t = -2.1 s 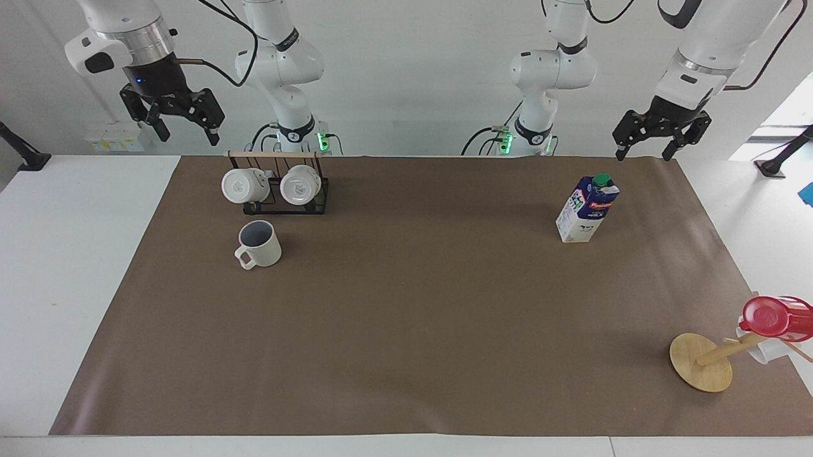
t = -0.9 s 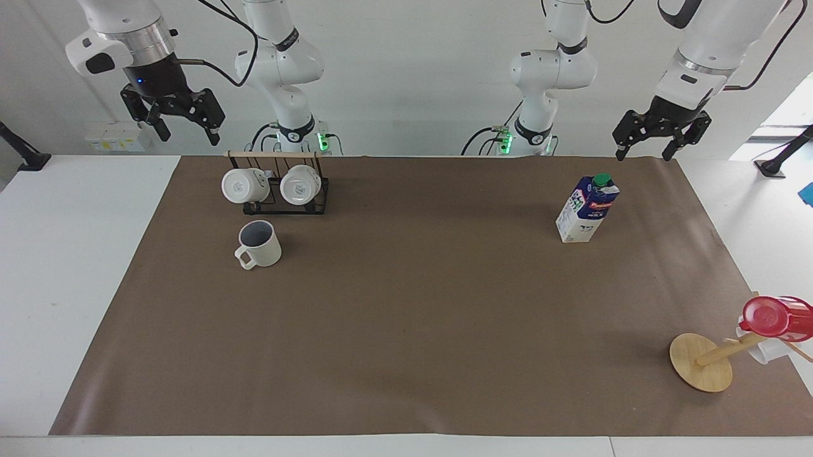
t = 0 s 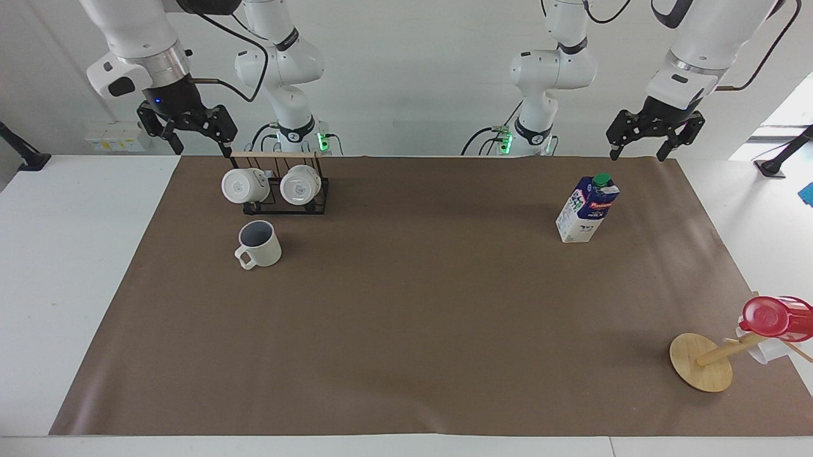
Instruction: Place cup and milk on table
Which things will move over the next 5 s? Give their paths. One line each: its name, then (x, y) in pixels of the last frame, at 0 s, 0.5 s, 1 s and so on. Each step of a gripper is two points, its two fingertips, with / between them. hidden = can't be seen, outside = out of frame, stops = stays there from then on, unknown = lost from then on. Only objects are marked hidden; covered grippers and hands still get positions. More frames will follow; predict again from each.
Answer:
white mug with dark interior: (259, 244) (259, 244) (259, 244) (259, 244) (259, 244) (261, 251) (288, 249) (323, 243) (377, 234) (405, 236) (407, 237)
robot's left gripper: (616, 157)/(660, 158) (616, 157)/(660, 158) (615, 155)/(658, 156) (613, 152)/(656, 152) (610, 152)/(652, 152) (606, 151)/(648, 151) (599, 155)/(640, 155) (596, 159)/(635, 160) (594, 171)/(633, 172) (588, 184)/(625, 186) (581, 192)/(617, 194)
robot's right gripper: (180, 150)/(225, 154) (219, 196)/(260, 197) (242, 227)/(279, 228) (254, 244)/(290, 245) (259, 247)/(289, 247) (277, 249)/(280, 249) (282, 255)/(283, 255) (336, 245)/(337, 245) (395, 235)/(397, 236) (422, 238)/(423, 239) (421, 241)/(422, 241)

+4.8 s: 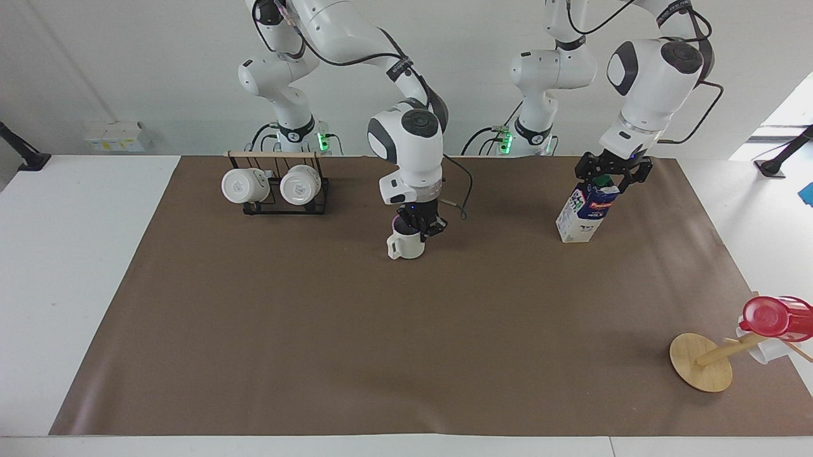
blue and white milk carton: (587, 209) (587, 209) (587, 209) (588, 209) (588, 208) (541, 199) (488, 195) (462, 211) (455, 221) stops
robot's left gripper: (584, 189)/(620, 191) (582, 193)/(617, 195) (586, 196)/(611, 197) (588, 196)/(611, 198) (590, 196)/(609, 196) (545, 181)/(564, 181) (486, 173)/(504, 172) (456, 203)/(473, 202) (450, 210)/(468, 209) (442, 207)/(477, 205) (454, 182)/(491, 181)
robot's right gripper: (422, 240)/(423, 241) (418, 239)/(426, 243) (384, 222)/(418, 231) (322, 196)/(361, 202) (268, 189)/(306, 194) (227, 193)/(265, 197) (192, 193)/(230, 196) (179, 174)/(222, 178) (166, 163)/(212, 165) stops

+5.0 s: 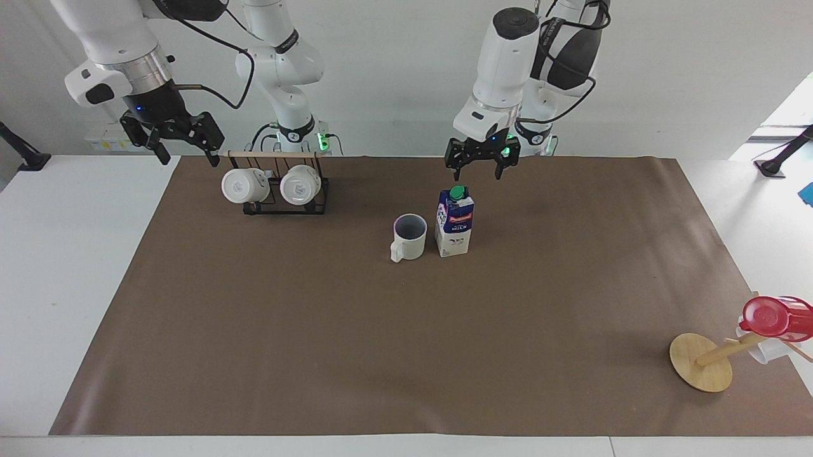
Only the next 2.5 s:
robot's left gripper: (458, 180)/(496, 178) (538, 166)/(580, 168) (595, 157)/(639, 160) (611, 155)/(656, 158) stops
robot's right gripper: (168, 161)/(214, 164) (165, 154)/(212, 155) (167, 153)/(214, 155) (174, 146)/(219, 148) stops

